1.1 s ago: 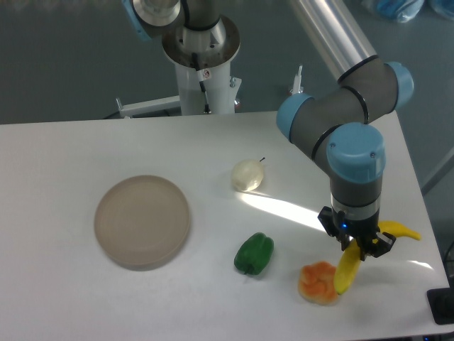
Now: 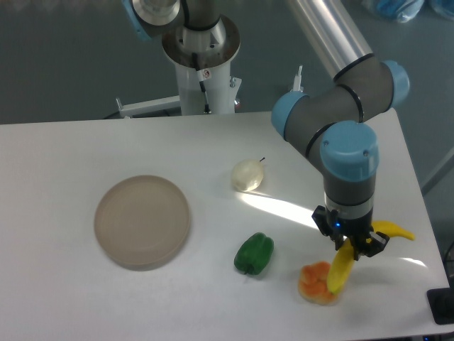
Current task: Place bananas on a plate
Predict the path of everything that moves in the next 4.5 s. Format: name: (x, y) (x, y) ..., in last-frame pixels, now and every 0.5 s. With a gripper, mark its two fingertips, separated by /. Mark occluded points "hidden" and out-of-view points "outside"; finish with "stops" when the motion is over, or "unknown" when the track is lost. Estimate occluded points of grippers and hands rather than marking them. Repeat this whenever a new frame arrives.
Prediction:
yellow banana: (360, 248) (305, 233) (247, 219) (186, 206) (150, 201) (147, 205) (142, 207) (139, 208) stops
gripper: (356, 257)/(342, 250) (318, 248)/(305, 242) (232, 223)/(219, 218) (162, 207)/(149, 204) (149, 207)/(137, 204) (148, 211)/(136, 208) (144, 216)/(132, 214) (140, 216)/(127, 214) (142, 217)/(125, 214) (155, 216)/(118, 209)

